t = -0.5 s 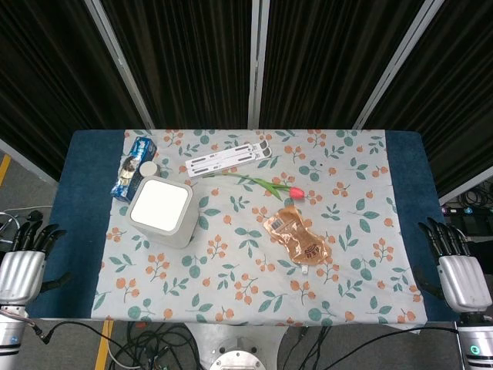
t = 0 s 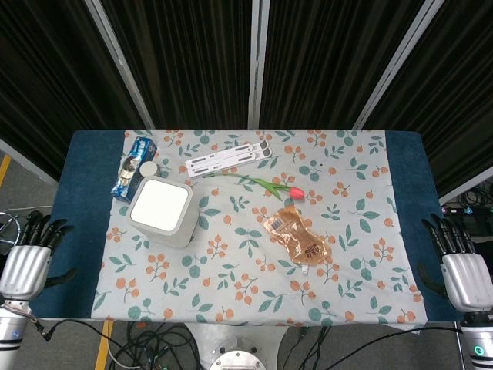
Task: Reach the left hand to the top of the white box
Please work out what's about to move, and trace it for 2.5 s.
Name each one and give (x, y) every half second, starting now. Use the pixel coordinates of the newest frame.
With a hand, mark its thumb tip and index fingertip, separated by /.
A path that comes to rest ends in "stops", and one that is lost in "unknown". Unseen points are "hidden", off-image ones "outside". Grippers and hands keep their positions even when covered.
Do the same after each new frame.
left hand: (76, 271)/(72, 227) (145, 267)/(150, 218) (170, 260)/(178, 215) (170, 252)/(176, 211) (157, 243)/(157, 206) (143, 232)/(138, 197)

